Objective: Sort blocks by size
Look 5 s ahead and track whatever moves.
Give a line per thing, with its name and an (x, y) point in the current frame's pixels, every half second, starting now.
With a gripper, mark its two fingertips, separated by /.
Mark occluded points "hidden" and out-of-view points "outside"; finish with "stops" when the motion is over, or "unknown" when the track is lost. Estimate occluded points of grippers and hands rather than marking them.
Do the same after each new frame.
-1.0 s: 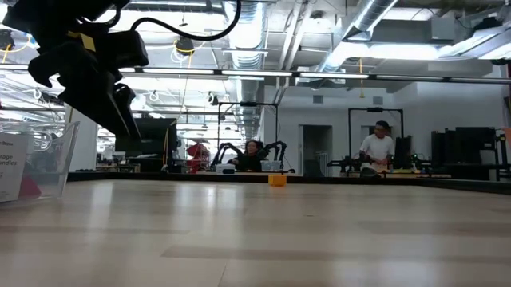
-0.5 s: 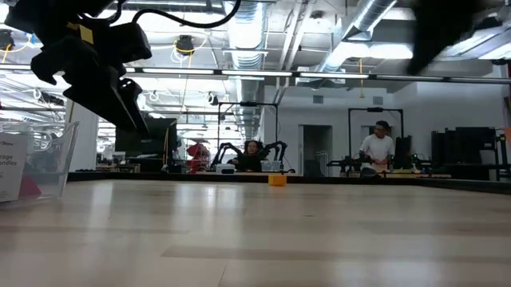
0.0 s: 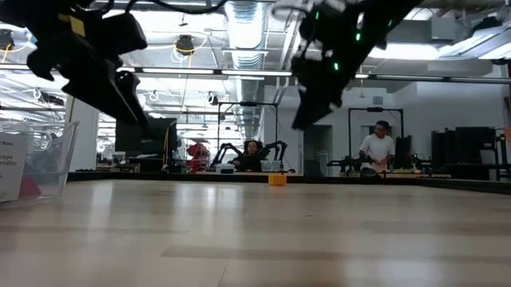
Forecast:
orange block: (277, 180) (277, 180) (277, 180) (276, 173) (275, 160) (227, 88) (206, 64) (208, 69) (198, 61) (158, 52) (57, 74)
robot's left gripper: (148, 126)/(136, 124) (149, 113)/(141, 110) (146, 120)/(139, 119) (144, 122)/(137, 121) (155, 112)/(145, 113) (178, 80)/(163, 91) (190, 52)/(171, 73) (209, 54)/(196, 79) (209, 58)/(199, 78) (192, 66)/(187, 73) (24, 56)/outside
robot's right gripper: (292, 127)/(299, 128) (279, 164)/(278, 160) (275, 174)/(274, 172) (276, 184)/(274, 181) (277, 165)/(276, 165) (226, 86)/(223, 96) (203, 57)/(201, 72) (205, 62)/(203, 77) (195, 50)/(194, 66) (238, 49)/(232, 73) (315, 78)/(308, 92)

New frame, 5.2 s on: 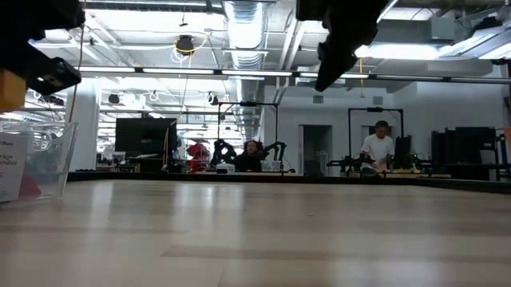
robot's left gripper: (8, 107)/outside (87, 55)/(53, 37) (123, 62)/(114, 53) (126, 59)/(125, 57) (127, 40)/(126, 39) (124, 59)/(123, 59) (116, 84)/(115, 84) stops
robot's right gripper: (321, 78)/(317, 91) (341, 57)/(340, 66) (369, 48)/(362, 60) (382, 59)/(378, 66) (378, 87)/(378, 94) (387, 128)/(387, 130) stops

